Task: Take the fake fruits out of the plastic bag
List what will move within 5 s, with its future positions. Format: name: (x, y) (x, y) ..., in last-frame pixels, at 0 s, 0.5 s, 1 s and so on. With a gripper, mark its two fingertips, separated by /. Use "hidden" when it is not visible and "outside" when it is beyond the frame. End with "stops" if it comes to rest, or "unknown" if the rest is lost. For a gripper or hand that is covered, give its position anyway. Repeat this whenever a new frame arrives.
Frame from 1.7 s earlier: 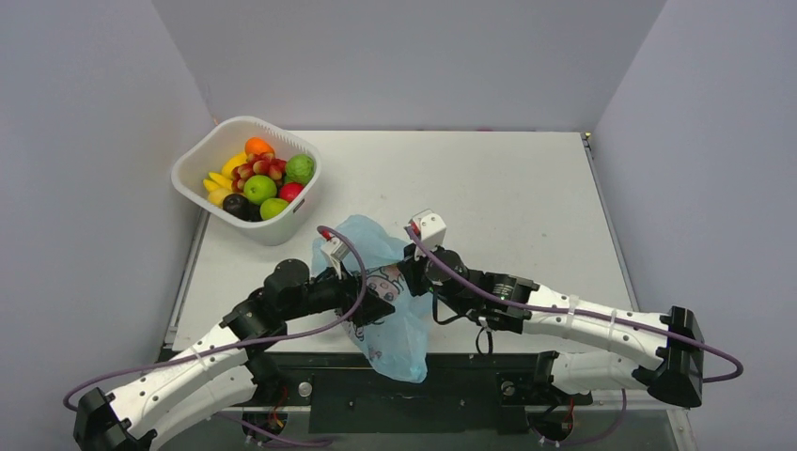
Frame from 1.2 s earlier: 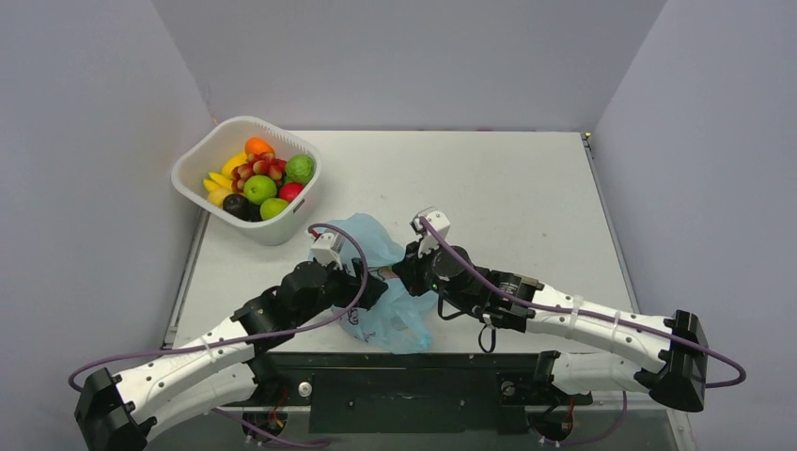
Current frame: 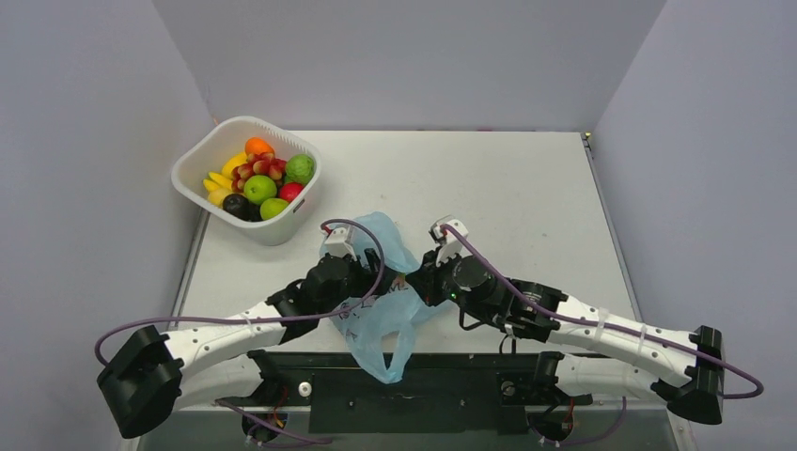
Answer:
light blue plastic bag: (381, 293) (394, 286) (413, 283) (431, 282) (434, 284) (434, 282) (425, 274) (374, 275) (402, 270) (410, 275) (418, 279)
robot's left gripper: (370, 271)/(395, 271) (393, 260)/(422, 260) (417, 260)/(421, 261) (389, 264)/(391, 264) (369, 273)/(393, 278) (406, 257)/(421, 265) (384, 244)/(386, 245) (350, 224)/(351, 225) (348, 246)/(349, 247) (338, 253)/(347, 254) (361, 284)/(376, 294)
robot's right gripper: (406, 277)/(409, 276) (419, 289)/(422, 288) (439, 299)/(442, 299) (462, 309)/(465, 308) (456, 301)/(482, 298) (457, 317)/(484, 315) (455, 301)/(458, 300) (446, 264)/(450, 262) (462, 258)/(466, 256) (465, 261)/(476, 257) (462, 261)/(477, 255)

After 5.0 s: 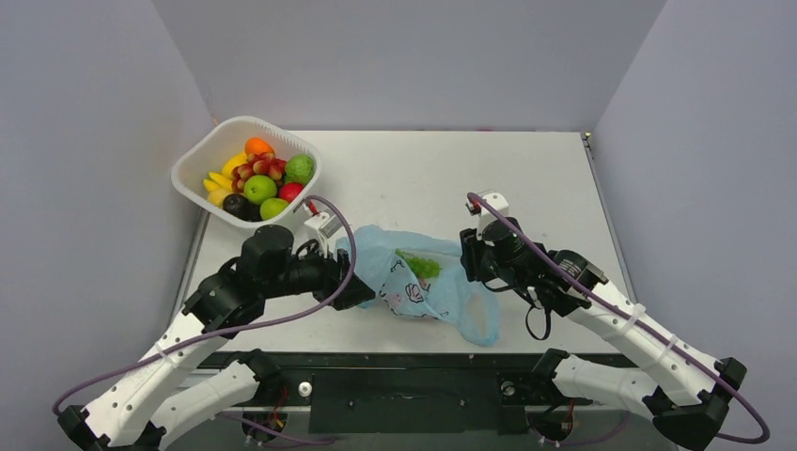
light blue plastic bag: (417, 279) (420, 276) (419, 269) (412, 259) (410, 264) (409, 270) (406, 275) (397, 281) (390, 288) (388, 297) (388, 295)
robot's left gripper: (360, 283)/(374, 292) (368, 284)/(390, 295) (335, 248)/(337, 248) (364, 242)/(365, 242) (365, 236)/(366, 237) (363, 225)/(364, 226) (360, 218)/(361, 219) (353, 218)/(355, 218) (336, 227)/(340, 228) (320, 245)/(332, 251) (357, 285)/(362, 294)
robot's right gripper: (463, 260)/(477, 255) (453, 268)/(472, 259) (473, 253)/(479, 250) (428, 270)/(448, 251) (395, 271)/(416, 251) (389, 283)/(408, 266) (394, 272)/(410, 256) (352, 321)/(354, 318) (372, 309)/(388, 291) (409, 305)/(431, 288) (424, 280)/(434, 276)

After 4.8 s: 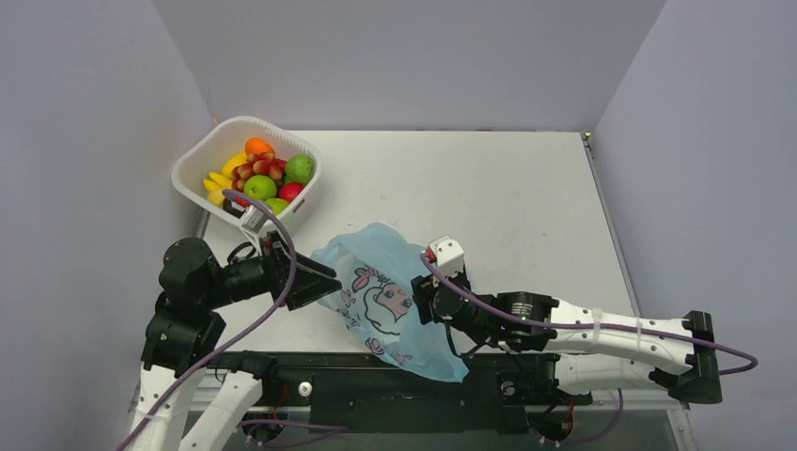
light blue plastic bag: (387, 297) (388, 294) (389, 290) (394, 287) (395, 286) (409, 283) (421, 278) (418, 276) (394, 284) (388, 283) (386, 280)
robot's left gripper: (336, 270)/(342, 279) (401, 325)/(412, 340) (375, 287)/(396, 295) (387, 274)/(402, 275) (404, 274)/(420, 274) (409, 276)/(429, 277) (422, 277)/(441, 278) (398, 285)/(419, 286) (378, 282)/(399, 280) (360, 285)/(382, 282) (367, 290)/(390, 287)
robot's right gripper: (415, 295)/(437, 283) (424, 273)/(427, 272) (433, 271)/(436, 270) (434, 272)/(437, 271) (417, 299)/(450, 293) (448, 298)/(451, 298) (459, 306)/(471, 306) (477, 296)/(481, 297) (422, 318)/(425, 317) (429, 304)/(448, 298) (423, 275)/(457, 268)

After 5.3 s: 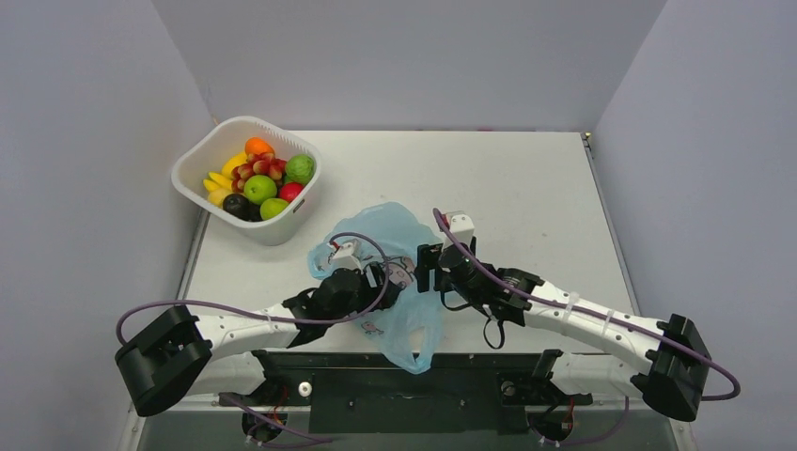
robot's left gripper: (378, 291)/(400, 289) (382, 285)/(404, 282) (391, 287)/(408, 284) (392, 284)/(409, 282) (387, 281)/(405, 279) (373, 288)/(391, 286) (380, 284)/(398, 282) (380, 284)/(399, 282) (369, 284)/(389, 281) (359, 273)/(374, 269) (385, 265)/(397, 262)
robot's right gripper: (417, 271)/(447, 265) (434, 297)/(439, 295) (423, 288)/(453, 281) (404, 261)/(437, 251) (417, 273)/(419, 273) (399, 279)/(401, 279) (424, 273)/(459, 270) (414, 270)/(432, 265) (397, 280)/(399, 279) stops

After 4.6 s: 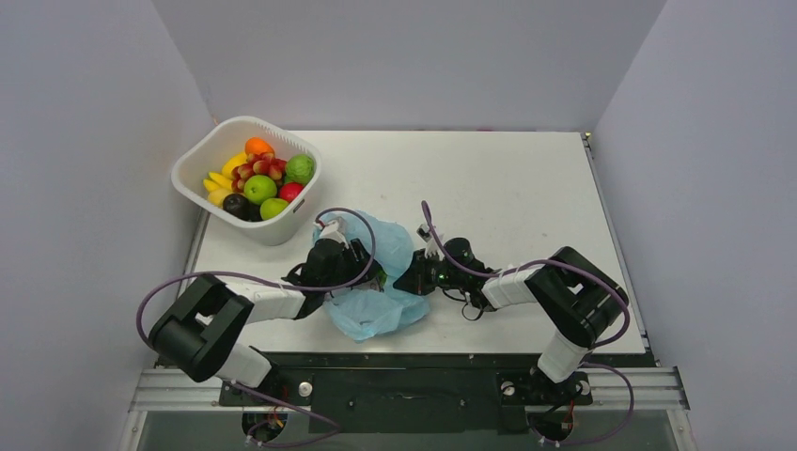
light blue plastic bag: (370, 277) (372, 277) (375, 277) (382, 274) (390, 281) (410, 273) (426, 263) (441, 253) (456, 243) (457, 248) (458, 253)
green grape bunch: (379, 278) (379, 278) (380, 278) (386, 275) (387, 281) (390, 271) (387, 268) (383, 265) (380, 263) (299, 203) (254, 177)
robot's left gripper: (368, 268)/(381, 265) (389, 264)/(400, 262) (392, 259)/(395, 259) (378, 257)/(380, 257) (380, 268)/(382, 269) (382, 256)/(383, 256) (373, 245)/(374, 245) (375, 274)/(376, 273) (370, 259)/(370, 258) (306, 183)/(309, 182) (239, 160)/(242, 159)
robot's right gripper: (394, 284)/(396, 283) (394, 285)/(396, 284) (398, 287)/(401, 286) (413, 283)/(418, 282) (427, 274)/(431, 273) (446, 266)/(449, 265) (449, 254)/(451, 254) (444, 236)/(447, 236) (488, 246)/(491, 247) (489, 256)/(492, 257) (494, 256)/(497, 257)

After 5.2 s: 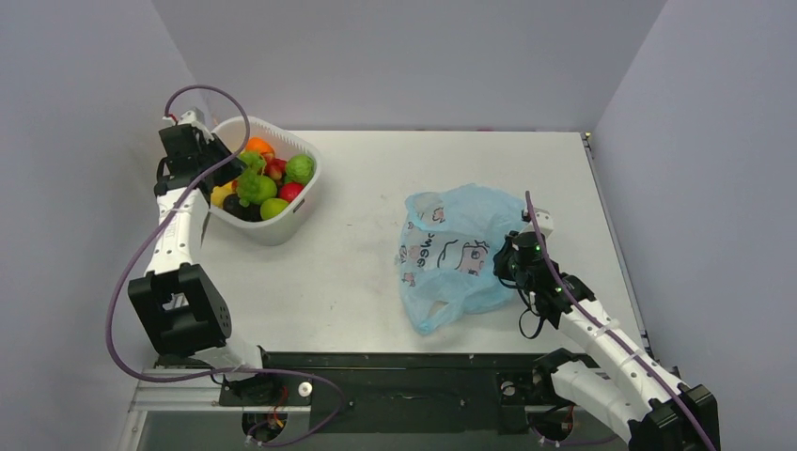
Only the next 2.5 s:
light blue plastic bag: (458, 254) (458, 254) (464, 246) (477, 224) (515, 188) (552, 203)
green grape bunch: (250, 179) (244, 196) stops
robot's left gripper: (241, 166)/(244, 164) (229, 168)/(249, 157) (321, 212)/(342, 212) (317, 240)/(340, 250) (313, 249)/(336, 262) (294, 246)/(321, 252)
robot's right gripper: (495, 257)/(498, 258) (496, 258)/(498, 259) (498, 254)/(501, 254) (511, 208)/(528, 212) (530, 199)/(571, 211) (541, 244)/(582, 253)

